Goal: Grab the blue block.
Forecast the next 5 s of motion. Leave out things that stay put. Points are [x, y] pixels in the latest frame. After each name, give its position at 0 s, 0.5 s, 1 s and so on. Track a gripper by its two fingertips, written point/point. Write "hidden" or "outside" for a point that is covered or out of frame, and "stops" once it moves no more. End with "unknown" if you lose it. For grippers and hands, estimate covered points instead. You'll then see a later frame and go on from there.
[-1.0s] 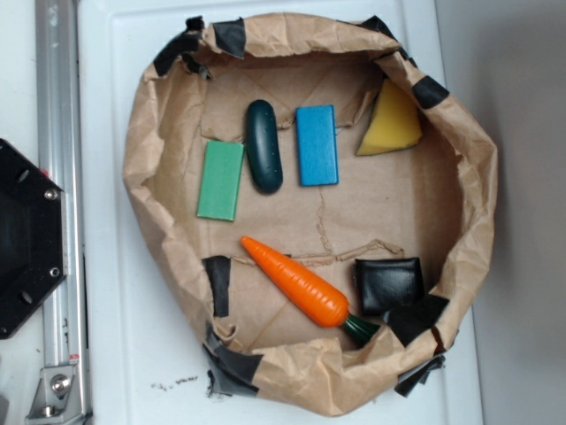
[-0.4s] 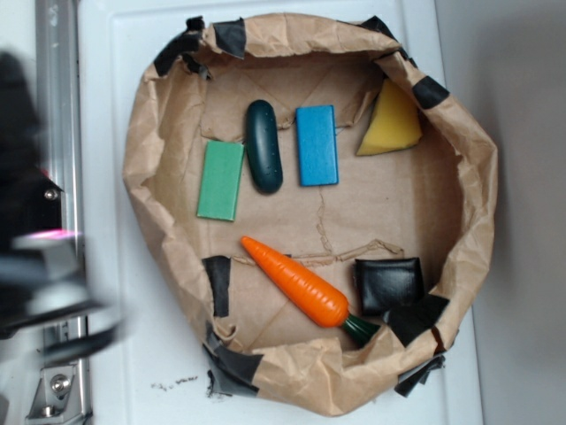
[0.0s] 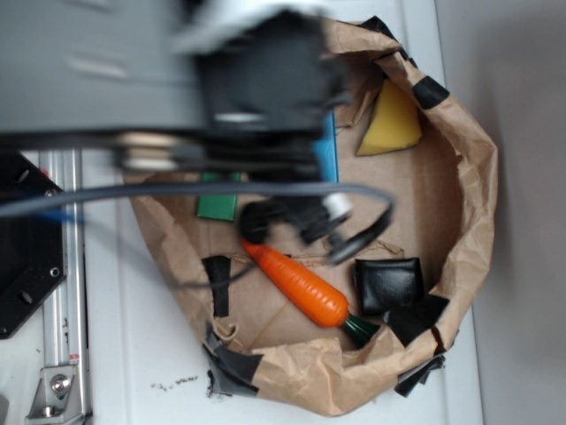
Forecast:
blue block: [317, 145] hidden hidden [317, 145] hidden [341, 135] [340, 135] [336, 136] [333, 137] [333, 137] hidden
green block: [220, 181] [220, 181] [219, 181] [217, 182] [216, 182] [207, 182] [221, 184] stops
dark green toy cucumber: [264, 146] hidden hidden [263, 147] [261, 149] [209, 131] [206, 128] stops
robot's right gripper: [242, 122]/[300, 227] [311, 135]/[370, 206] [307, 145]/[359, 208] [331, 154]/[382, 214] [318, 161]/[370, 219] [270, 133]/[339, 176] [284, 129]/[356, 169] [306, 136]/[375, 173] [302, 125]/[349, 194] [304, 87]/[314, 173] [354, 104]/[336, 185]

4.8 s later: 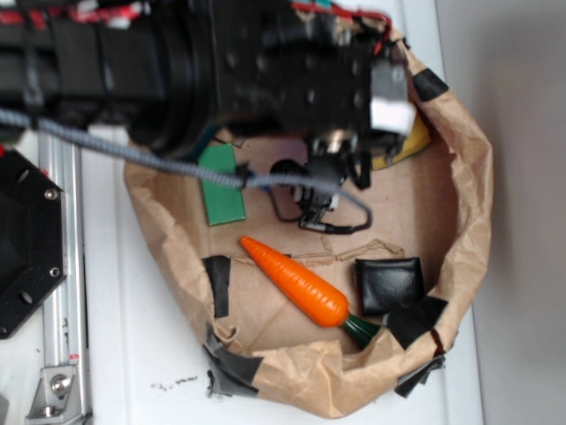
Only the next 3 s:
robot's right gripper: [348, 95]/[334, 179] [361, 112]/[340, 191] [367, 120]/[338, 194] [326, 118]/[309, 191] [320, 111]/[301, 184] [326, 113]/[306, 186] [330, 122]/[316, 180]

